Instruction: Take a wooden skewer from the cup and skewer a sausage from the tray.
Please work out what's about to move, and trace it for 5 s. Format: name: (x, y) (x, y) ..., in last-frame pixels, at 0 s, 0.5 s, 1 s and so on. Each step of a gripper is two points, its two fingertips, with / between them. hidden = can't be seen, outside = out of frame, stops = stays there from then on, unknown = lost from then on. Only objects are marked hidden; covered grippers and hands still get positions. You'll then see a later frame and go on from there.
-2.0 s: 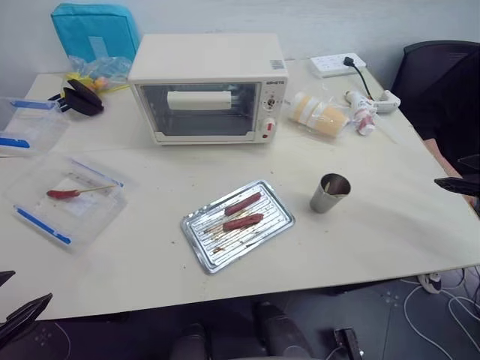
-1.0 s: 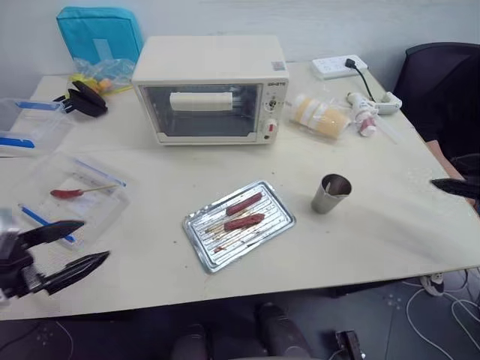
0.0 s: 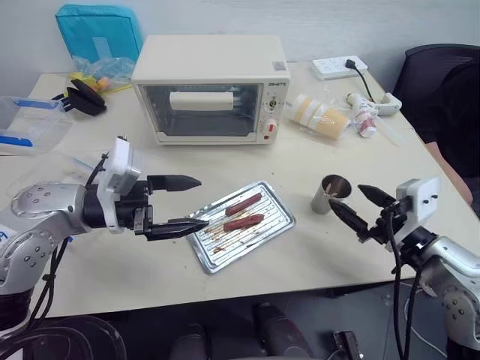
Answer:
wooden skewer: (326, 194) (330, 196) (331, 194) (332, 195) (336, 195) (350, 164) (364, 129) (329, 103) (298, 103) (273, 102) (272, 101)
red sausage: (244, 222) (247, 222) (248, 222) (250, 222) stops
left gripper: (202, 183)/(209, 223) (205, 176)/(212, 216) (209, 169)/(216, 210) (209, 162)/(218, 202) (210, 158)/(219, 198) (215, 146)/(228, 185) (220, 132)/(239, 170) (229, 117)/(252, 154) (239, 111)/(262, 145) (251, 110)/(269, 133) (258, 119)/(261, 123)
right gripper: (329, 200)/(357, 185) (319, 201)/(342, 188) (330, 189)/(339, 185) (337, 187)/(344, 182) (341, 184)/(345, 180) (359, 147)/(363, 143) (382, 105)/(385, 101) (359, 69)/(362, 65) (325, 71)/(328, 67) (297, 73)/(301, 69) (299, 73)/(301, 69)

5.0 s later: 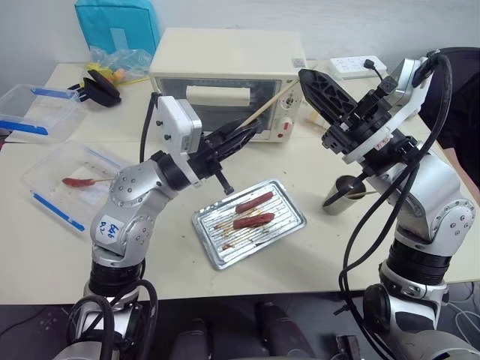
wooden skewer: (272, 101) (273, 104) (241, 120) (210, 137) (177, 176) (173, 218) (170, 217) (172, 212) (172, 209) (179, 217) (196, 228)
red sausage: (253, 221) (253, 221) (253, 221) (252, 221) (254, 221) (252, 220) (251, 221) (251, 221) (249, 223) (258, 221) (267, 213)
left gripper: (258, 119)/(261, 123) (256, 109)/(265, 129) (228, 123)/(235, 137) (201, 138)/(205, 146) (173, 175)/(175, 179) (172, 216)/(174, 220) (168, 215)/(170, 219) (168, 210)/(170, 214) (168, 205)/(170, 210) (171, 215)/(173, 220) (176, 230)/(177, 235)
right gripper: (299, 73)/(301, 69) (299, 77)/(302, 74) (295, 96)/(300, 92) (292, 115)/(297, 111) (278, 176)/(291, 153) (268, 232)/(265, 196) (258, 237)/(255, 211) (254, 232)/(252, 213) (251, 229)/(249, 214) (264, 225)/(263, 214) (275, 216)/(275, 208)

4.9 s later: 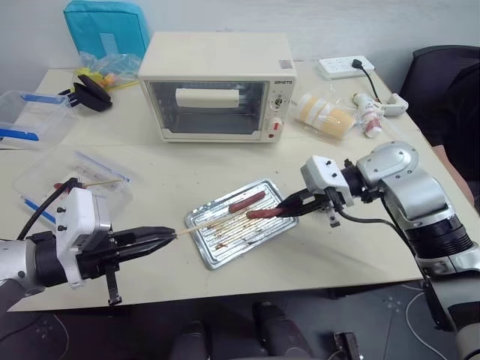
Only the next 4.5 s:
wooden skewer: (195, 228) (199, 227) (205, 225) (212, 224) (219, 223) (204, 210) (81, 181) (46, 182) (81, 200) (77, 213)
red sausage: (268, 213) (264, 212) (260, 215) (256, 217) (251, 219) (234, 199) (90, 156) (41, 159) (69, 184) (56, 200)
left gripper: (175, 230)/(177, 236) (178, 229)/(179, 234) (185, 226)/(186, 232) (192, 225)/(194, 230) (200, 223)/(201, 228) (186, 212)/(188, 217) (75, 191)/(80, 192) (44, 184)/(48, 182) (78, 196)/(84, 191) outside
right gripper: (276, 216)/(275, 208) (273, 216)/(272, 207) (269, 218)/(269, 209) (267, 221)/(267, 211) (263, 223)/(263, 213) (264, 216)/(256, 191) (264, 182)/(260, 153) (258, 176)/(257, 135) (253, 166)/(252, 124) (258, 168)/(257, 124)

